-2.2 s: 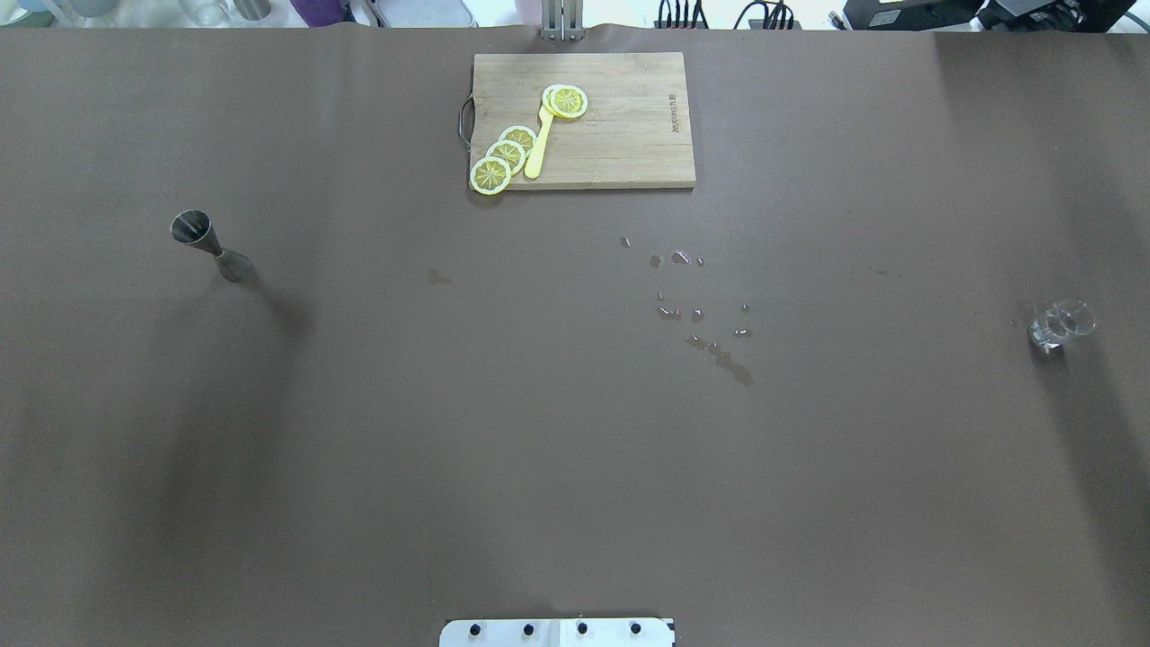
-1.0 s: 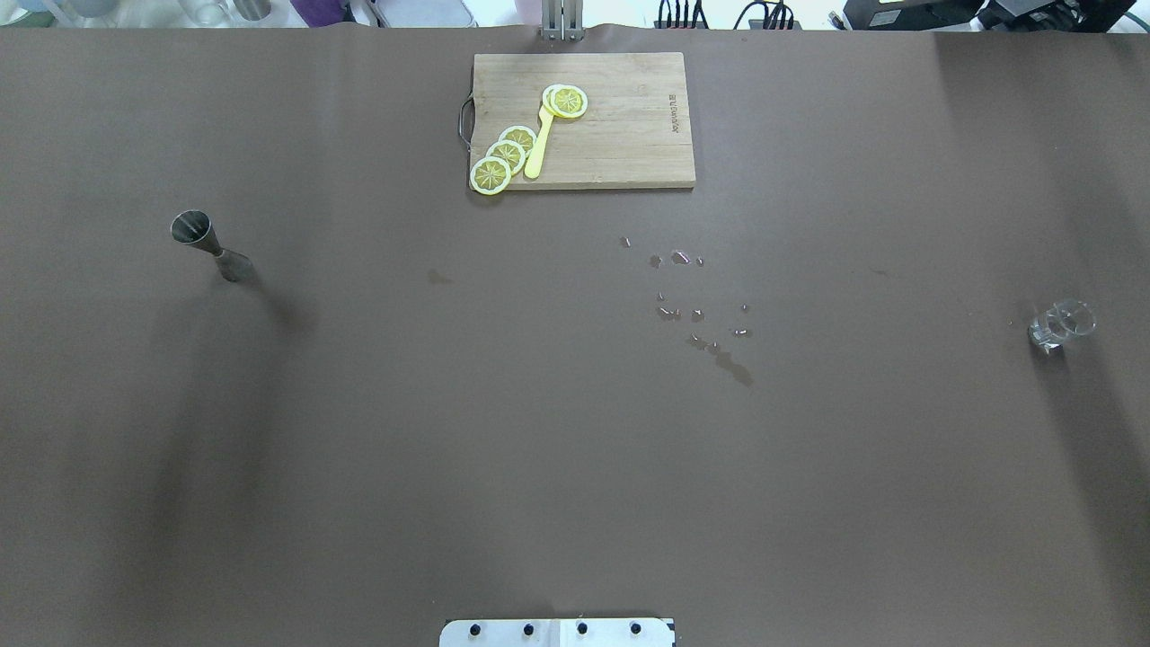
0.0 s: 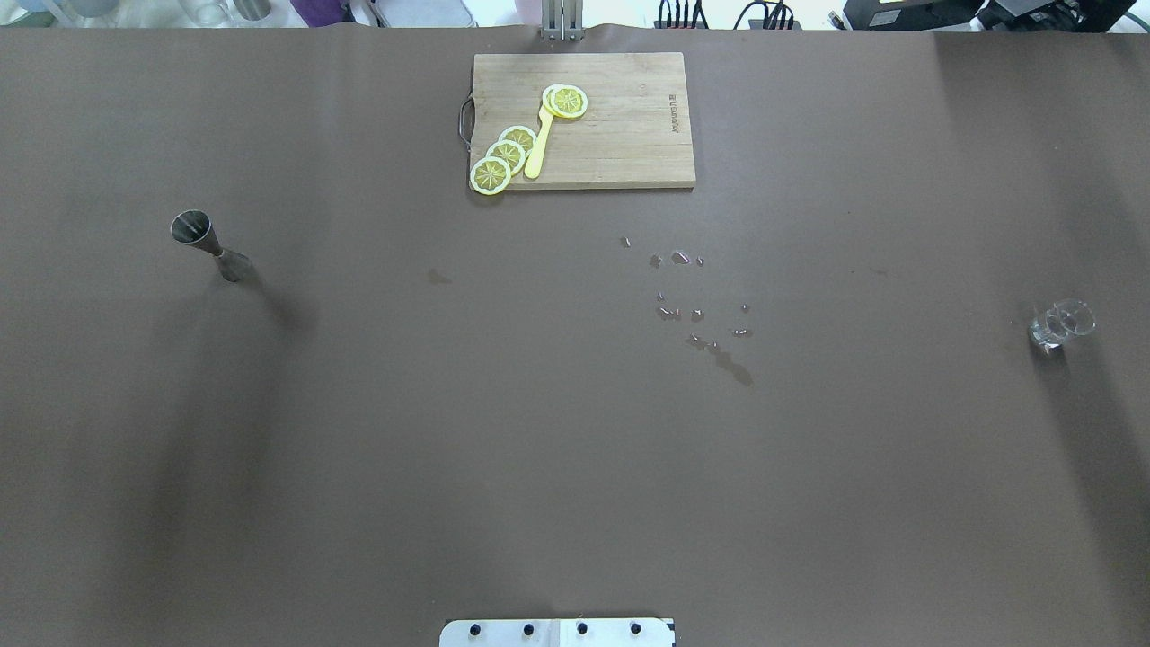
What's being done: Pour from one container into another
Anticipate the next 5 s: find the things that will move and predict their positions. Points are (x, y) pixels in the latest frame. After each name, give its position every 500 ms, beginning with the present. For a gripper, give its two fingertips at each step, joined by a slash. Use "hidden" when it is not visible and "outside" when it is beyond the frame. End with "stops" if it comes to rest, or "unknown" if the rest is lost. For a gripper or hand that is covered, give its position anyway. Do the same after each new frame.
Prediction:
robot's left gripper: outside outside outside outside outside outside outside (68, 58)/(147, 64) (117, 149)/(193, 147) (96, 198)/(174, 193) (105, 250)/(182, 244)

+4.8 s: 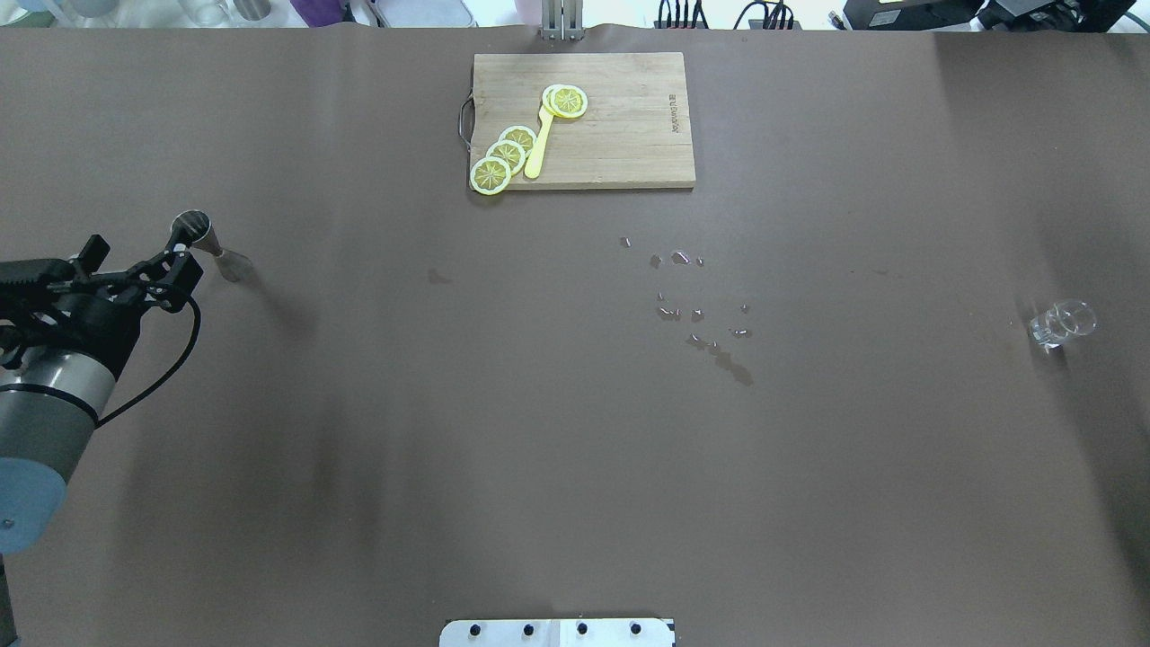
robot's left gripper: (105, 236)/(183, 230) (100, 259)/(177, 251) (121, 262)/(195, 253) (154, 247)/(227, 237) (161, 235)/(232, 224) (167, 235)/(236, 222) (176, 237)/(243, 223) (181, 240)/(246, 225) stops
robot's right gripper: outside outside outside (1143, 354)/outside (1096, 353)/(1129, 313) (1065, 345)/(1098, 304) (1051, 349)/(1084, 308) (1046, 350)/(1080, 311) (1034, 346)/(1068, 307) (1027, 343)/(1060, 306) (1026, 337)/(1048, 312)

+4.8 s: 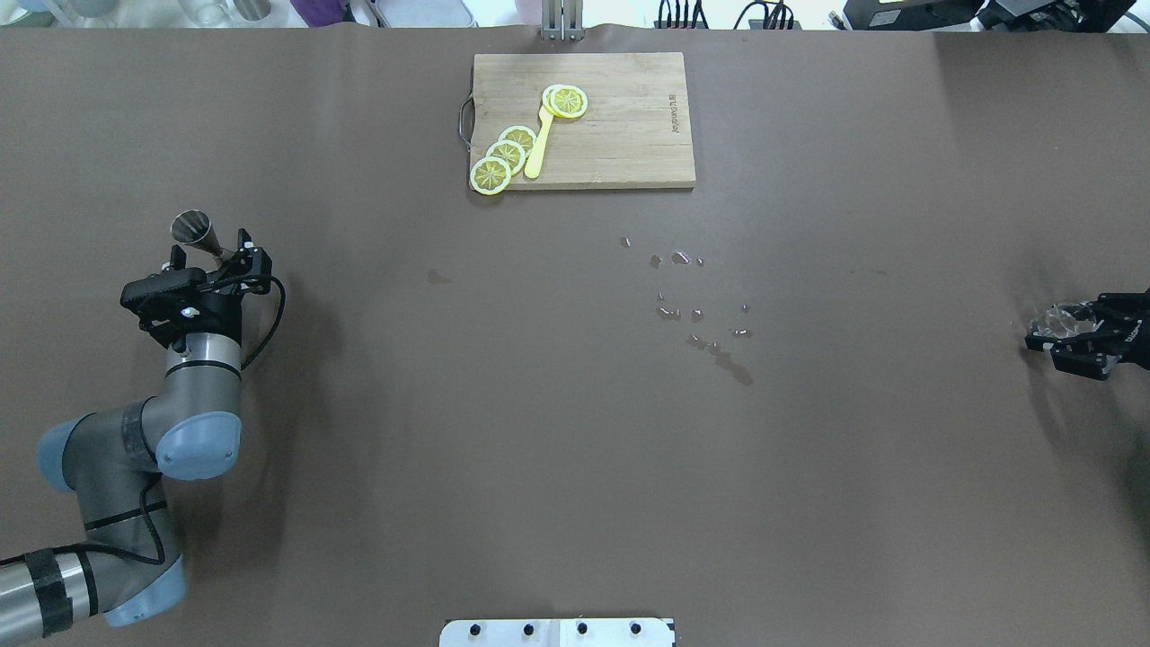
steel jigger: (212, 246) (210, 243) (213, 237) (217, 230) (221, 224) (242, 217) (284, 206) (351, 205) (436, 220) (520, 242) (571, 250)
small clear glass cup: (1062, 325) (1060, 322) (1031, 298) (998, 271) (966, 244) (920, 229) (868, 215) (832, 213) (812, 217) (795, 225) (780, 229)
robot's left gripper: (184, 247)/(244, 232) (206, 236)/(229, 231) (212, 233)/(227, 229) (216, 228)/(231, 224) (225, 220)/(239, 216) (254, 215)/(268, 211) (291, 208)/(307, 205) (349, 207)/(365, 209) (433, 223)/(448, 230) (516, 256)/(527, 268) (569, 259)/(577, 273)
robot's right gripper: (1026, 340)/(1053, 310) (1025, 334)/(1043, 313) (1021, 332)/(1037, 310) (991, 322)/(1003, 297) (934, 271)/(944, 244) (884, 258)/(893, 227) (838, 246)/(847, 214) (808, 246)/(818, 213) (786, 248)/(796, 214) (773, 269)/(782, 233) (766, 271)/(775, 235)

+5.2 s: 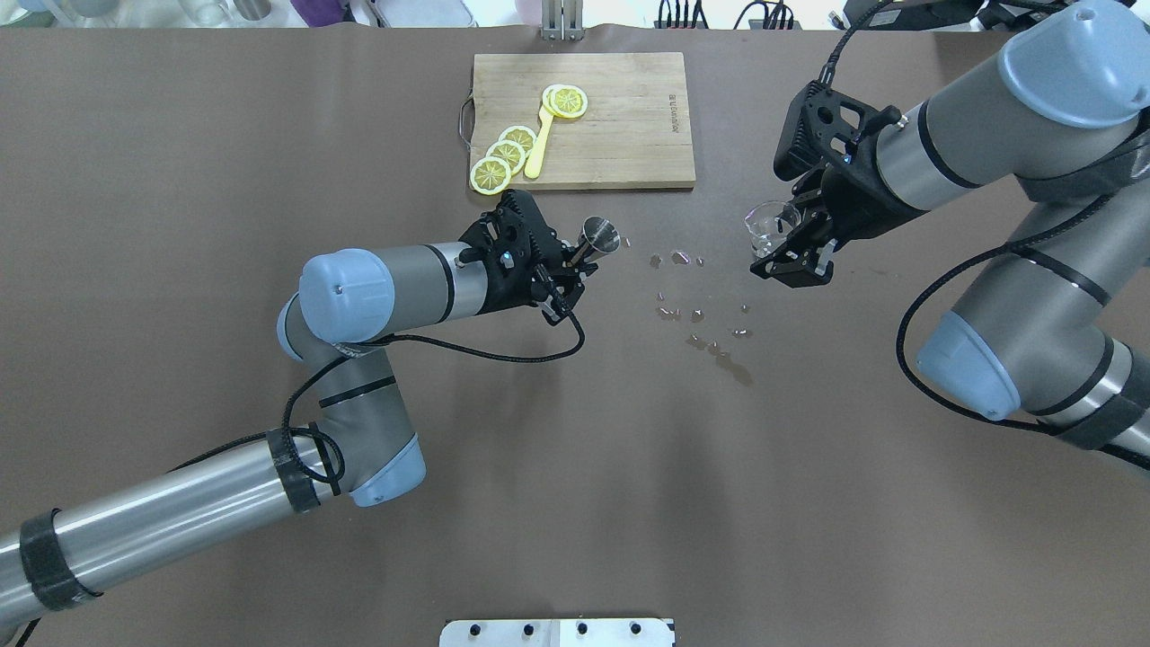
steel jigger: (586, 248) (625, 251) (650, 253) stops
small clear glass cup: (773, 228) (748, 231) (737, 230) (725, 230) (712, 233) (706, 239) (702, 237) (698, 235) (694, 233) stops
robot's left gripper: (587, 254)/(594, 268) (630, 257)/(636, 272) (657, 262)/(661, 276) stops
robot's right gripper: (756, 272)/(765, 236) (736, 276)/(743, 239) (732, 275)/(738, 237) (725, 273)/(732, 237) (713, 275)/(722, 240) stops

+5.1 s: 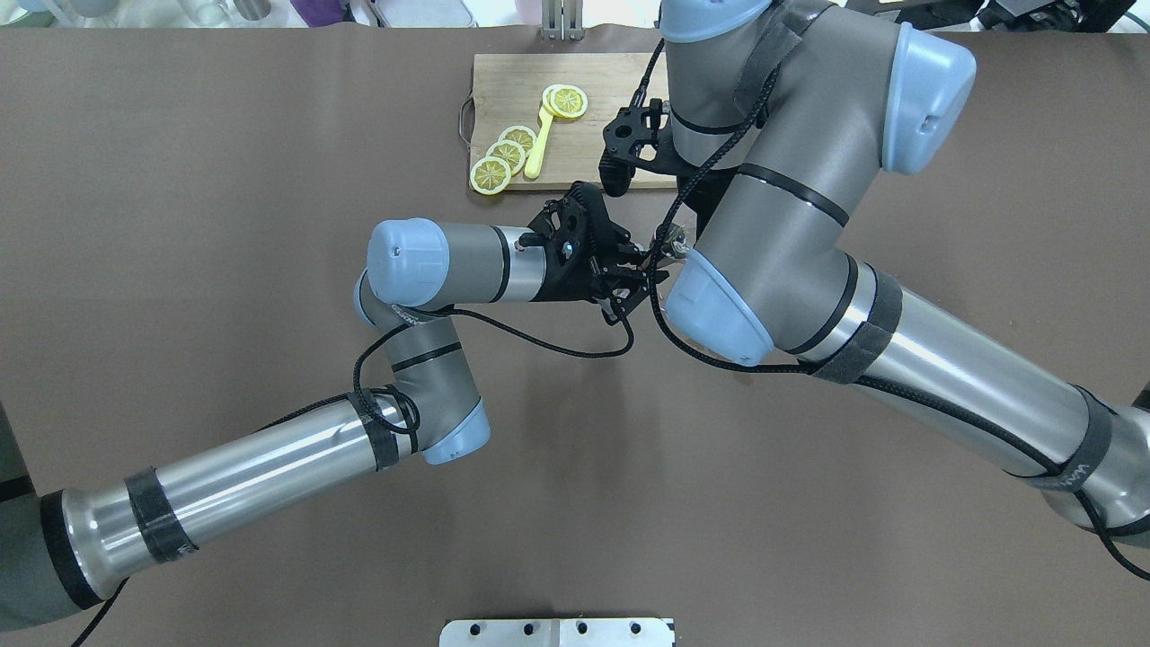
steel jigger: (656, 253) (656, 253) (656, 253) (656, 253) (656, 253) (656, 253) (655, 253) (644, 252) (605, 249) (538, 246) (468, 243)
small clear glass cup: (688, 230) (687, 228) (686, 228) (687, 228) (691, 228) (707, 226) (773, 226) (867, 238) (947, 263) (999, 280) (1040, 305)
robot's left gripper: (661, 262)/(665, 277) (661, 261)/(666, 276) (661, 261)/(666, 276) (661, 262)/(665, 276) (661, 261)/(665, 275) (661, 261)/(666, 275) (661, 261)/(666, 276) (657, 259)/(661, 274) (614, 254)/(619, 269) (545, 253)/(550, 268) (483, 247)/(489, 261)
robot's right gripper: (714, 283)/(722, 248) (715, 282)/(723, 247) (716, 281)/(724, 246) (712, 277)/(719, 242) (705, 271)/(710, 235) (719, 272)/(723, 235) (778, 267)/(783, 229) (855, 270)/(867, 235) (919, 293)/(938, 263) (965, 304)/(986, 278) (1004, 325)/(1026, 304)

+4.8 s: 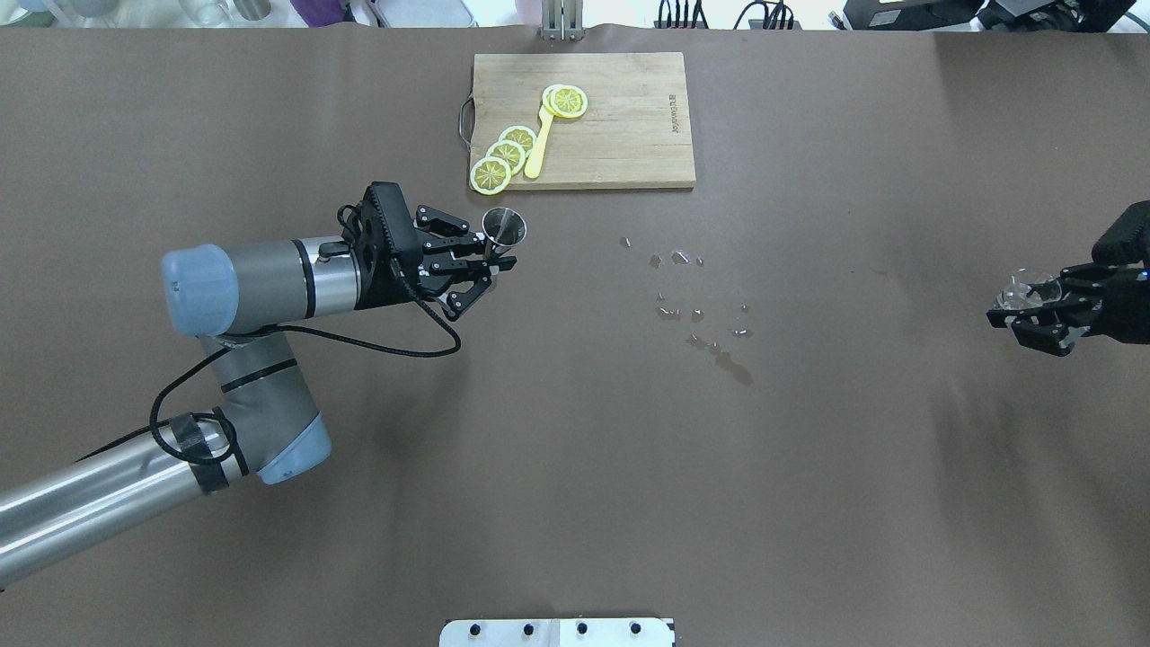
steel jigger: (500, 243) (409, 252) (324, 261) (253, 247) (204, 232) (188, 216) (159, 210) (130, 206) (156, 188) (206, 172) (240, 163)
small clear glass cup: (1028, 295) (1051, 313) (1055, 317) (1045, 319) (1035, 322) (1029, 326) (1027, 328) stops
robot's left gripper: (508, 247)/(514, 261) (429, 250)/(437, 264) (328, 266)/(339, 278) (254, 252)/(267, 261) (210, 227)/(226, 232) (198, 214)/(216, 216) (159, 201)/(177, 200) (124, 200)/(142, 196) (154, 181)/(171, 176) (203, 173)/(218, 167) (241, 164)/(256, 159)
robot's right gripper: (990, 317)/(1012, 294) (1019, 334)/(1040, 313) (1021, 331)/(1042, 310) (1008, 328)/(1028, 307) (1000, 336)/(1020, 315) (995, 339)/(1014, 318) (994, 342)/(1013, 321) (993, 344)/(1012, 322) (993, 354)/(1027, 316) (995, 357)/(1030, 316) (1026, 378)/(1060, 336)

